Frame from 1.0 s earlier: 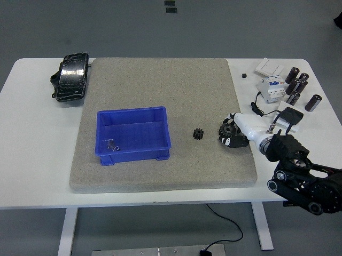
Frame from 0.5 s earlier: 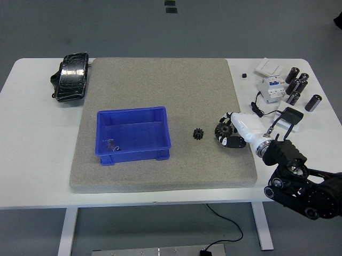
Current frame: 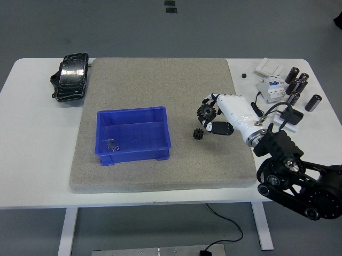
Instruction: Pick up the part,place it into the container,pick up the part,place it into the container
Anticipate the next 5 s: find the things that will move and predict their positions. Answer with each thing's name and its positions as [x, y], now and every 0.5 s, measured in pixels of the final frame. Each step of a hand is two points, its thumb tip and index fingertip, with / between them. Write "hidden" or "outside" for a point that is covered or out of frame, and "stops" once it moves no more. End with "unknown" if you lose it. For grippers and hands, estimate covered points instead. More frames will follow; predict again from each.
large black gear: [206, 113] [166, 111] [156, 123] [155, 126] [122, 137] [113, 140] stops
small black gear: [198, 134] [198, 134] hidden hidden hidden [198, 134] [198, 134] [198, 135] [196, 137] [195, 134] [192, 126]
white and black robot hand: [204, 122]/[203, 102] [166, 123]/[163, 100] [155, 133]/[152, 112] [155, 136]/[151, 115] [147, 136]/[148, 108] [168, 127]/[172, 101] [187, 138]/[190, 117] [191, 142]/[192, 126] [193, 142]/[192, 128] [193, 139]/[191, 126] [190, 130]/[189, 119]

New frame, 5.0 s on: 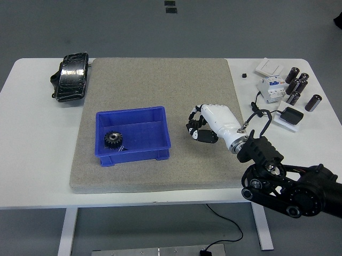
small black gear: [192, 126] [154, 107] [153, 123] [150, 132] [148, 134] [137, 145] [133, 149] stops
white and black robot hand: [190, 130]/[189, 119] [152, 114]/[149, 99] [152, 130]/[149, 116] [148, 138]/[143, 121] [148, 139]/[141, 117] [147, 134]/[146, 108] [165, 105]/[170, 82] [196, 94]/[203, 78] [220, 96]/[226, 85] [231, 96]/[235, 89] [240, 91]/[238, 84]

